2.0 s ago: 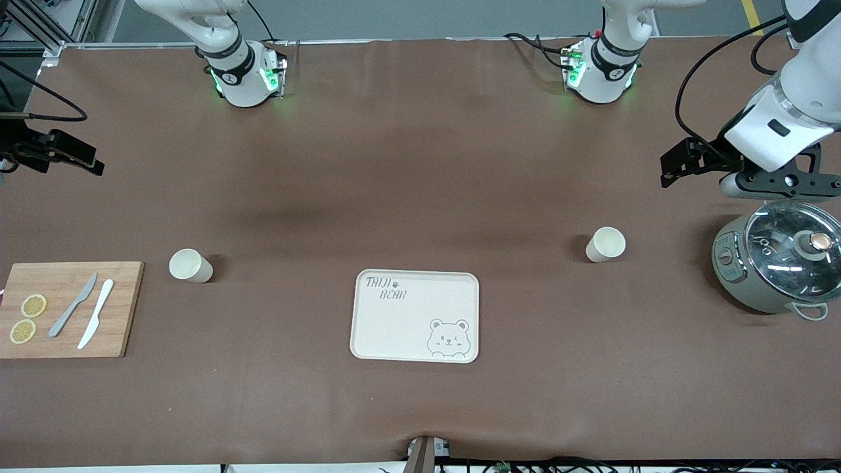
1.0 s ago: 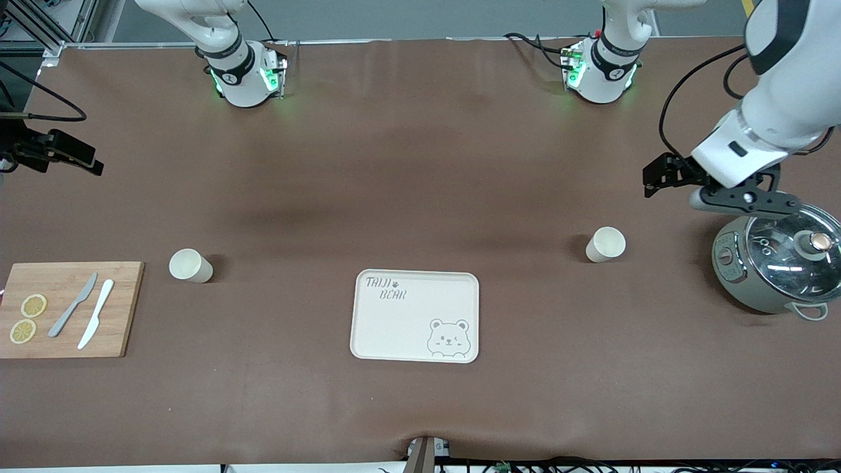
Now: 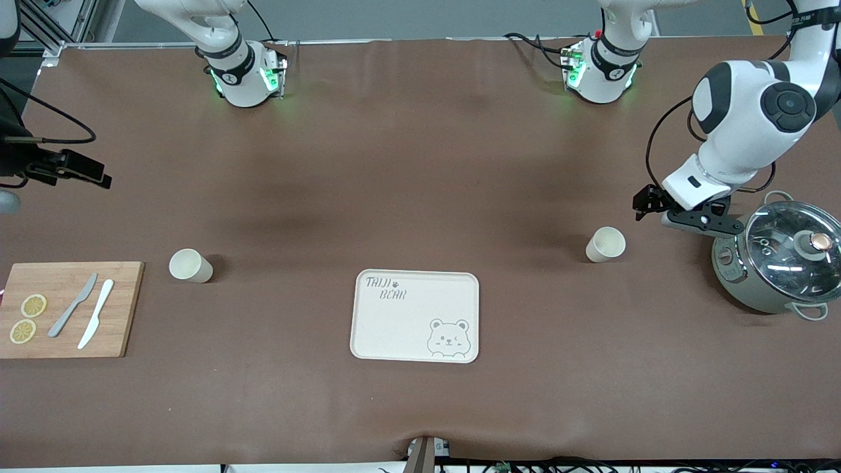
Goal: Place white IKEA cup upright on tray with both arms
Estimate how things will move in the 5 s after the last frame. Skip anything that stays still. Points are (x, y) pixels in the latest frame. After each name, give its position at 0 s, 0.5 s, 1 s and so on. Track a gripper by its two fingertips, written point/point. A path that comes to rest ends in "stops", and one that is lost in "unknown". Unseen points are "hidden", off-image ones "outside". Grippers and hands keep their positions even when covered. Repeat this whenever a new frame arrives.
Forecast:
white cup: (606, 244) (606, 244) (606, 244) (606, 244) (606, 244) (606, 244) (606, 248) (593, 253) (565, 258) (537, 264) (505, 273)
robot's left gripper: (640, 214)/(682, 222) (629, 218)/(668, 226) (619, 229)/(656, 237) (607, 238)/(642, 246) (606, 243)/(641, 251) (606, 247)/(636, 254) (617, 252)/(621, 253) (614, 258)/(616, 258) (585, 266)/(587, 266) (551, 265)/(553, 266) (515, 278)/(517, 279)
robot's right gripper: (59, 181)/(109, 184) (73, 202)/(120, 205) (79, 212)/(124, 216) (90, 220)/(134, 225) (97, 227)/(140, 231) (104, 230)/(146, 238) (111, 232)/(151, 240) (120, 239)/(159, 247) (128, 244)/(165, 253) (135, 252)/(171, 261) (144, 255)/(177, 265)

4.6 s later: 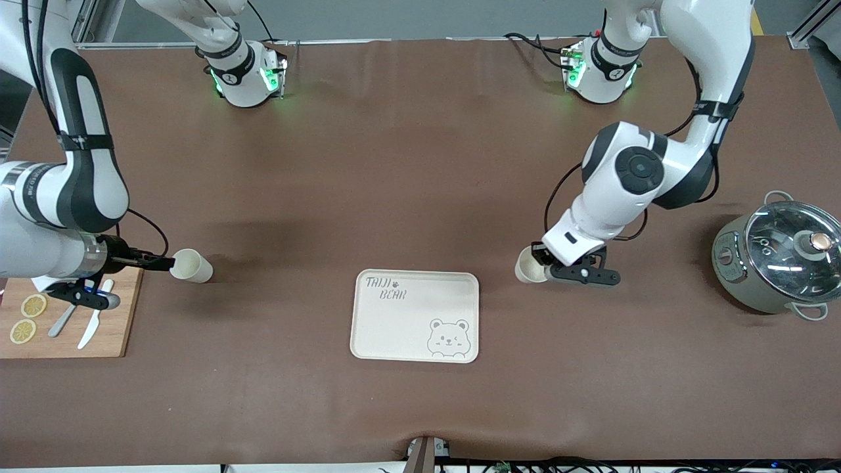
white cup: (534, 264) (502, 274) (470, 284) (457, 294) (453, 299) (451, 302) (449, 304) stops
white cup: (191, 265) (191, 265) (191, 265) (191, 265) (191, 265) (190, 264) (187, 261) (183, 259) (183, 258) (205, 261) (233, 267)
robot's left gripper: (547, 267)/(550, 267) (511, 279)/(513, 279) (482, 285)/(485, 285) (472, 293)/(475, 293) (469, 302)/(471, 302) (463, 302)/(465, 302) (462, 304)/(464, 304) (461, 307)/(465, 307) (449, 306)/(478, 307) (450, 303)/(487, 304) (461, 292)/(500, 291)
robot's right gripper: (136, 253)/(171, 262) (146, 255)/(179, 265) (154, 255)/(186, 264) (162, 257)/(191, 265) (176, 259)/(187, 262) (181, 260)/(182, 260) (173, 257)/(174, 257) (163, 253)/(164, 253) (168, 253)/(169, 253) (181, 254)/(182, 254) (218, 256)/(219, 257)

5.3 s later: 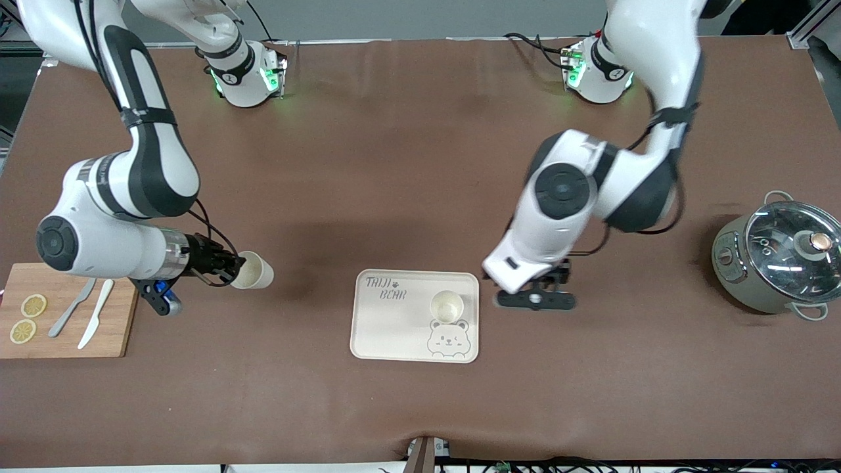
white cup: (252, 271) (293, 285) (333, 295) (361, 300) (370, 298) stops
robot's left gripper: (500, 280)/(544, 282) (575, 283)/(623, 288) (654, 266)/(708, 270) (676, 233)/(731, 236) (671, 209)/(720, 213) (671, 197)/(721, 202) (674, 194)/(725, 197) (669, 193)/(722, 197) (671, 191)/(725, 194) stops
robot's right gripper: (243, 260)/(244, 261) (289, 272)/(289, 273) (337, 286)/(337, 287) (361, 287)/(361, 288) (371, 287)/(371, 288) (373, 286)/(374, 287) (360, 273)/(370, 299) (325, 257)/(340, 294) (285, 245)/(306, 282) (217, 234)/(246, 267) (170, 222)/(208, 245)

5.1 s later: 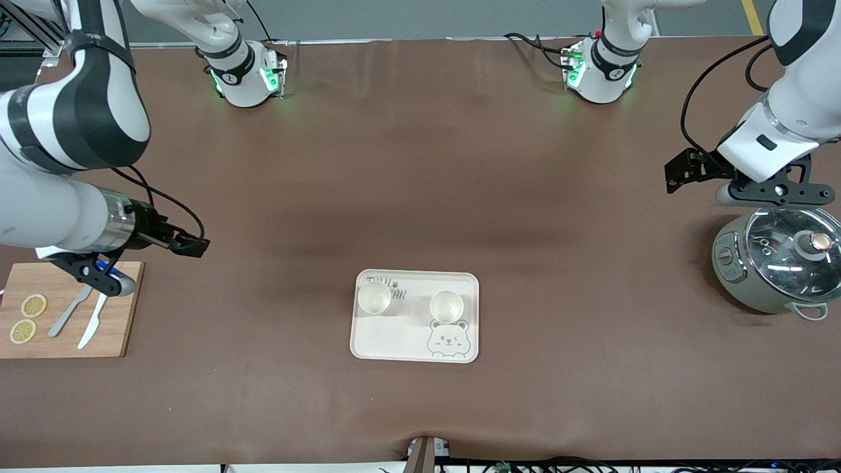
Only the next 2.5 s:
robot's right gripper: (166, 222)/(205, 243) (125, 227)/(172, 233) (106, 214)/(157, 216) (68, 186)/(123, 183) (58, 182)/(112, 175) (52, 167)/(106, 163)

